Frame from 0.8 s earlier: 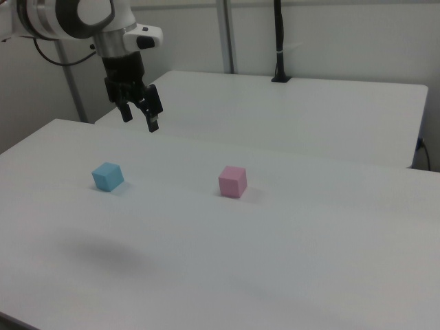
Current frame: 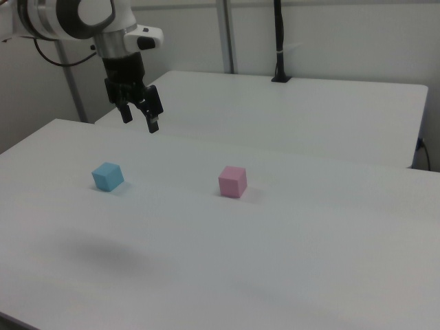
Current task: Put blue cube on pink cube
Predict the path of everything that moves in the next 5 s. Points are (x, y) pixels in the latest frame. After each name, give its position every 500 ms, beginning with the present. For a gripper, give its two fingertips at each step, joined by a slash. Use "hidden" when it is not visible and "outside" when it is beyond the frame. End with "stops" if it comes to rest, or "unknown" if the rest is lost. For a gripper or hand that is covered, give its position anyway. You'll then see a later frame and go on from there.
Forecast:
blue cube: (108, 177) (108, 177) (108, 177) (108, 177) (108, 177) (108, 177) (110, 161) (113, 141) (158, 138) (210, 139) (226, 147)
black robot gripper: (128, 121)/(154, 131) (116, 127)/(141, 136) (104, 132)/(128, 141) (92, 138)/(115, 147) (93, 152)/(114, 161) (94, 167)/(115, 175) (97, 155)/(116, 162) (100, 136)/(117, 143) (144, 133)/(162, 141) (196, 133)/(216, 141) (211, 142)/(231, 150)

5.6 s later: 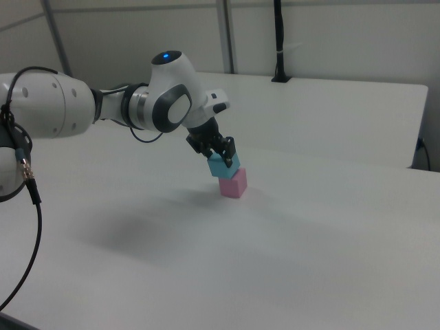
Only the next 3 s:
blue cube: (223, 163) (226, 163) (229, 163) stops
black robot gripper: (210, 157)/(229, 166) (211, 159)/(233, 167) (212, 160)/(236, 167) (213, 162)/(240, 168) (197, 134)/(223, 143) (147, 125)/(175, 134) (111, 124)/(142, 133)

